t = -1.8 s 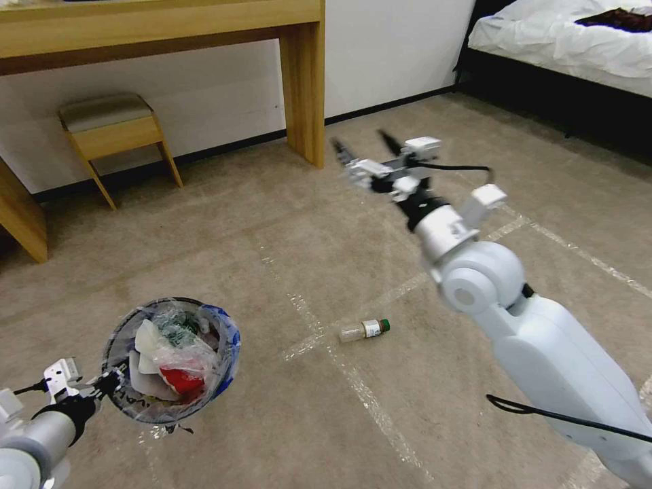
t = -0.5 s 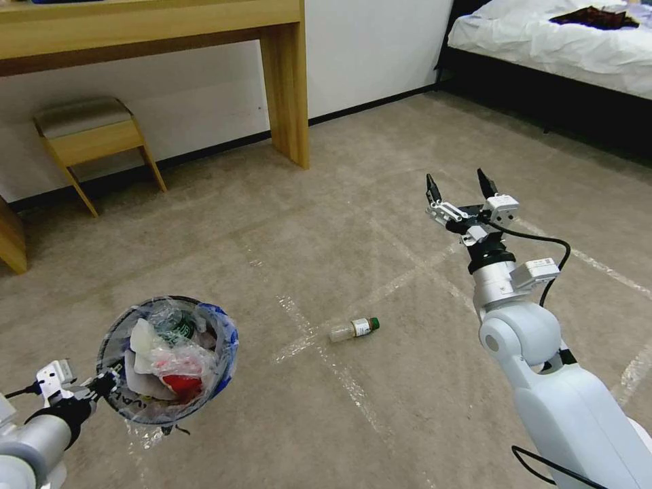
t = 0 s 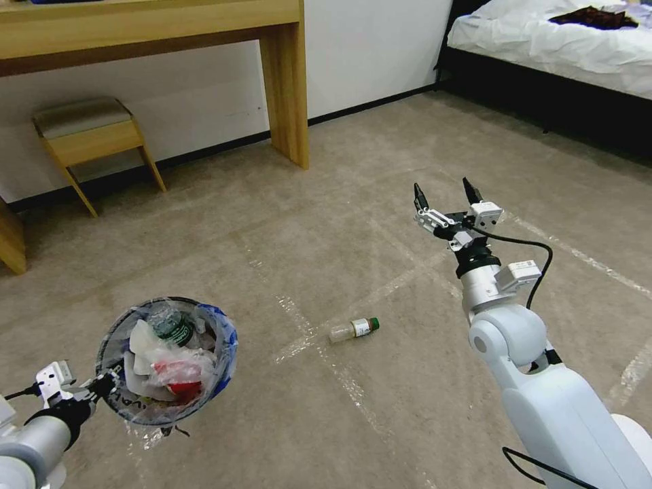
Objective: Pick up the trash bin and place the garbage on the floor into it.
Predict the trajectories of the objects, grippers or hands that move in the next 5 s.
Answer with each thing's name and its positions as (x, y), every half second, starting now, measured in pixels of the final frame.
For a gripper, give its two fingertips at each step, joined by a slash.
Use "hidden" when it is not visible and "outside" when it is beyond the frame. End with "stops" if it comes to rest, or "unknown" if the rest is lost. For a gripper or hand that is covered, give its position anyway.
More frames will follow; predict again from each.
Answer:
clear bottle with green cap: (354, 329) (352, 343) (354, 356) (356, 369) (358, 382) (358, 385) (359, 389) stops
robot's right gripper: (467, 180)/(419, 185) (468, 180)/(420, 184) (467, 181)/(419, 186) (466, 182)/(417, 187) (464, 184)/(416, 189) (453, 186)/(406, 192) (403, 246)/(366, 263) (362, 304)/(354, 344) (346, 326)/(350, 366) (353, 355)/(364, 393) (356, 369)/(367, 406)

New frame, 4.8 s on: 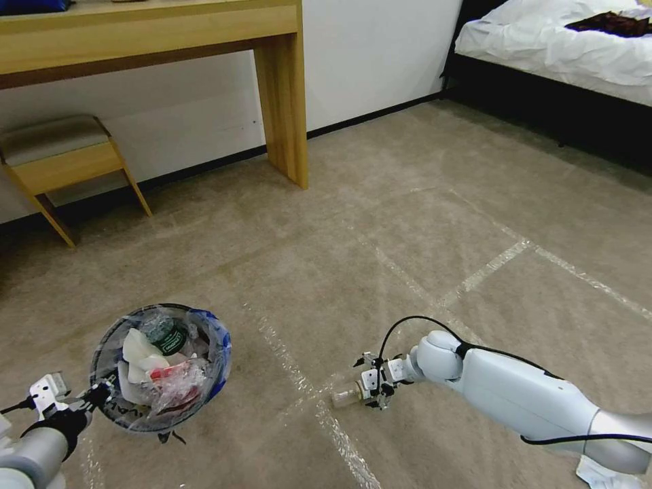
red trash bin with plastic liner: (161, 369) (162, 369) (163, 370) (163, 369) (163, 370) (164, 370) (170, 365) (178, 361) (185, 360) stops
clear bottle with green cap: (360, 391) (360, 391) (359, 390) (358, 386) (357, 383) (351, 366) (337, 297) (316, 225) (267, 194) (209, 208) (171, 257)
robot's left gripper: (117, 372)/(118, 372) (119, 373)/(120, 372) (119, 372)/(119, 372) (120, 372)/(120, 372) (120, 372)/(120, 372) (121, 373)/(121, 372) (125, 366)/(125, 366) (137, 358)/(137, 358) (143, 356)/(144, 356) stops
robot's right gripper: (356, 366)/(368, 404) (355, 370)/(365, 407) (349, 367)/(358, 401) (351, 378)/(355, 394) (353, 381)/(355, 391) (352, 378)/(354, 389) (329, 283)/(326, 293) (320, 215)/(314, 226) (263, 183)/(253, 195) (193, 206)/(182, 220) (146, 256)/(135, 271)

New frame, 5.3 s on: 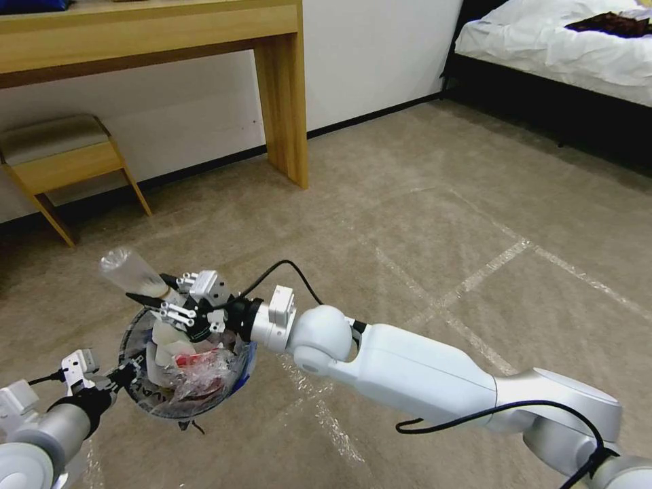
clear bottle with green cap: (148, 286) (158, 309) (165, 324) (168, 329) (171, 334) (166, 345) (162, 353) (160, 354) (157, 356) (154, 356) (150, 355)
robot's left gripper: (145, 352)/(146, 352) (144, 352)/(145, 352) (144, 352)/(144, 352) (143, 352)/(143, 352) (143, 352)/(143, 352) (143, 352)/(143, 352) (144, 352)/(144, 352) (143, 354)/(143, 354) (141, 356)/(141, 356) (134, 355)/(134, 355) (129, 356)/(129, 356)
robot's right gripper: (146, 277)/(135, 292) (156, 307)/(145, 322) (164, 318)/(154, 332) (166, 324)/(157, 338) (170, 328)/(161, 342) (178, 320)/(161, 348) (190, 309)/(158, 357) (187, 293)/(154, 340) (189, 230)/(149, 273) (281, 122)/(236, 148) (469, 67)/(419, 68)

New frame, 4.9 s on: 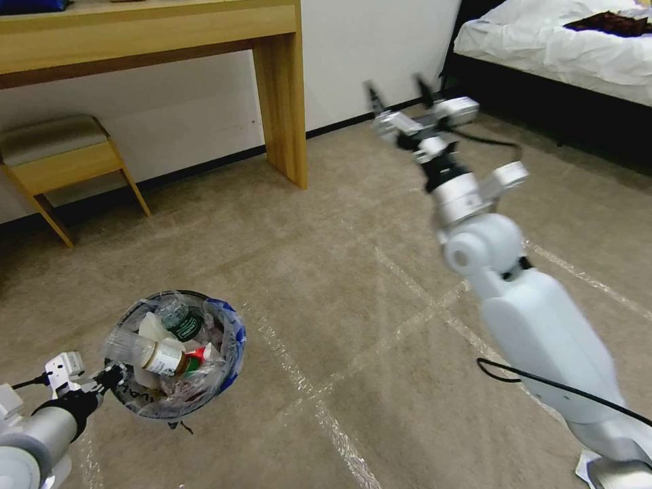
robot's right gripper: (442, 72)/(392, 76) (589, 75)/(528, 71) (615, 120)/(548, 115) (588, 141)/(524, 139) (589, 141)/(525, 138) (592, 140)/(528, 138) (612, 131)/(543, 130) (616, 129)/(547, 128) stops

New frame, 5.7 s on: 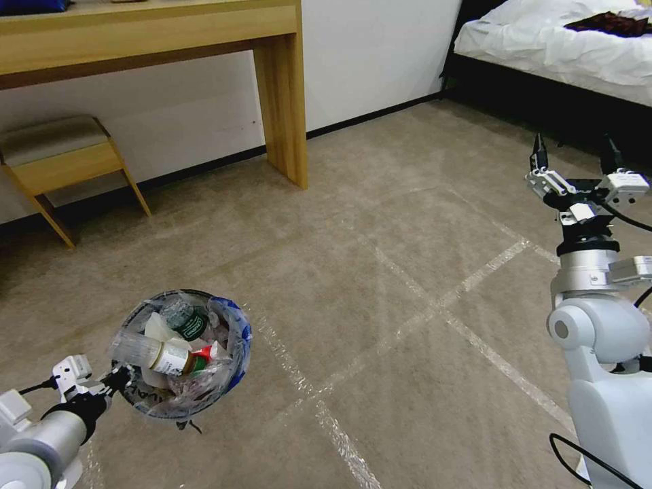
robot's right gripper: (610, 138)/(543, 136) (610, 139)/(543, 138) (609, 139)/(542, 137) (614, 139)/(547, 137) (623, 139)/(554, 137) (650, 137)/(577, 134) (650, 145)/(578, 140) (635, 155)/(564, 151) (588, 174)/(522, 176) (567, 185)/(504, 186) (559, 188)/(497, 189)

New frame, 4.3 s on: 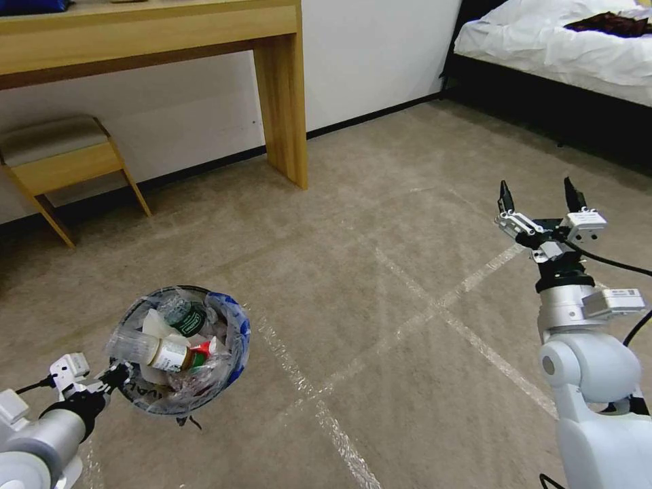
red trash bin with plastic liner: (180, 351) (180, 351) (180, 351) (180, 354) (179, 359) (179, 365) (177, 366) (173, 368) (173, 362) (172, 357) (172, 352)
clear bottle with green cap: (156, 351) (156, 352) (156, 351) (157, 354) (155, 359) (155, 365) (154, 367) (150, 370) (151, 362) (153, 354) (154, 347)
robot's left gripper: (137, 351)/(137, 351) (138, 352)/(138, 352) (138, 352)/(138, 352) (139, 355)/(139, 355) (138, 358)/(138, 358) (137, 367)/(137, 367) (142, 370)/(142, 370) (138, 378)/(138, 378) (138, 380)/(139, 380) (134, 386)/(145, 375) (123, 390)/(151, 365)
robot's right gripper: (570, 182)/(506, 184) (563, 187)/(501, 188) (562, 189)/(499, 189) (566, 202)/(503, 202) (575, 208)/(510, 207) (565, 211)/(502, 211) (563, 210)/(500, 210) (557, 211)/(495, 211) stops

